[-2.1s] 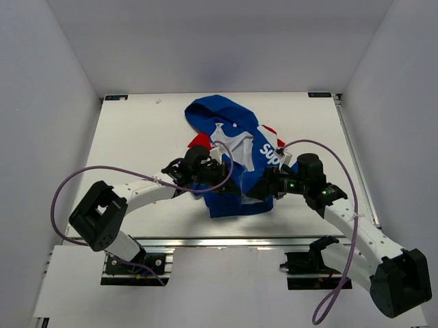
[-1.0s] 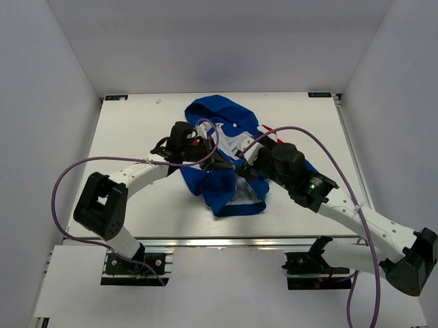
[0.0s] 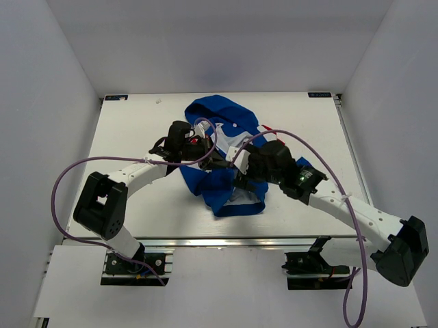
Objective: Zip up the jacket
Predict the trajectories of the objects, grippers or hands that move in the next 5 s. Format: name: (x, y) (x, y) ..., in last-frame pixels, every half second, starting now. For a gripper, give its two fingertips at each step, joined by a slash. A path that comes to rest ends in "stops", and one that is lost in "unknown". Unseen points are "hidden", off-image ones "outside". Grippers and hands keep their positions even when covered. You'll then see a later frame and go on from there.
robot's left gripper: (231, 165)/(231, 165) (231, 166)/(231, 166) (231, 166)/(231, 166) (231, 168)/(231, 168) (229, 171)/(229, 171) (229, 173)/(229, 173) (230, 172)/(230, 172) (230, 174)/(230, 174) stops
robot's right gripper: (236, 179)/(242, 156) (237, 178)/(245, 162) (235, 177)/(240, 165) (236, 170)/(236, 169) (233, 178)/(235, 172) (232, 180)/(236, 170) (233, 181)/(236, 173) (233, 177)/(234, 175) stops

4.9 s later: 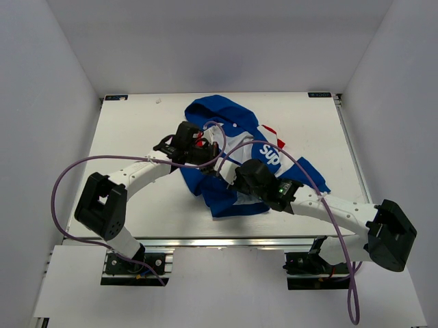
robot's left gripper: (231, 176)/(231, 176) (234, 175)/(234, 175) (233, 175)/(236, 176) (221, 173)/(238, 177) (215, 160)/(229, 175) (228, 156)/(238, 179) (235, 152)/(242, 176) (241, 156)/(244, 173) (244, 165)/(244, 176) (242, 171)/(242, 171) (242, 171)/(242, 171)
robot's right gripper: (235, 177)/(235, 177) (238, 174)/(238, 174) (240, 175)/(240, 175) (241, 182)/(241, 182) (248, 179)/(248, 179) (248, 170)/(248, 170) stops

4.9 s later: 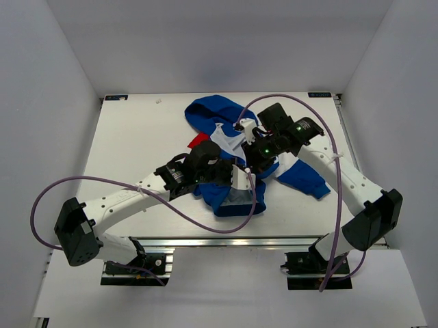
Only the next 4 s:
blue, red and white hooded jacket: (243, 156) (243, 156) (242, 156) (245, 158) (254, 157) (251, 147) (248, 153) stops
robot's left gripper: (242, 171)/(242, 171) (239, 171)/(239, 171) (241, 173)/(241, 173) (239, 181)/(239, 181) (239, 178)/(239, 178) (241, 175)/(238, 184) (242, 156)/(242, 182) (176, 131)/(194, 126) (131, 151)/(151, 137)
robot's right gripper: (248, 173)/(248, 173) (245, 171)/(245, 171) (248, 157)/(248, 157) (260, 139)/(260, 139) (262, 100)/(262, 100) (253, 99)/(260, 93) (268, 98)/(289, 92) (312, 132)/(332, 140) (312, 141)/(332, 151)

